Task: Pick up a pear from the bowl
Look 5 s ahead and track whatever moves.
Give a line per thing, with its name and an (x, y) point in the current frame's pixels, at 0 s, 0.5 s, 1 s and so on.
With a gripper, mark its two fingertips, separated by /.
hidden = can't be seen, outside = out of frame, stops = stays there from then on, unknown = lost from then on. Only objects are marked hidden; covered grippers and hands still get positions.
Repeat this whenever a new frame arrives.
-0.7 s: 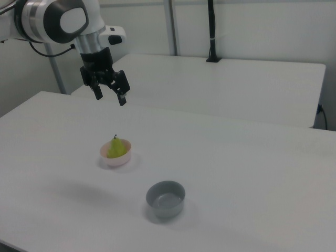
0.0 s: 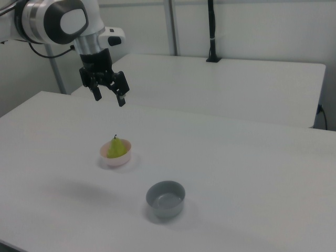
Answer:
green pear: (117, 149) (117, 149) (117, 149) (117, 149) (117, 149) (119, 145) (123, 139) (141, 139) (174, 145) (190, 154) (198, 163)
gripper: (122, 105)/(101, 100) (122, 119)/(98, 117) (120, 126)/(100, 121) (125, 136)/(106, 132) (125, 143)/(107, 141) (122, 148)/(112, 148) (123, 141)/(112, 140) (140, 130)/(129, 129) (178, 138)/(166, 136) (202, 160)/(190, 157) (204, 159)/(190, 156)

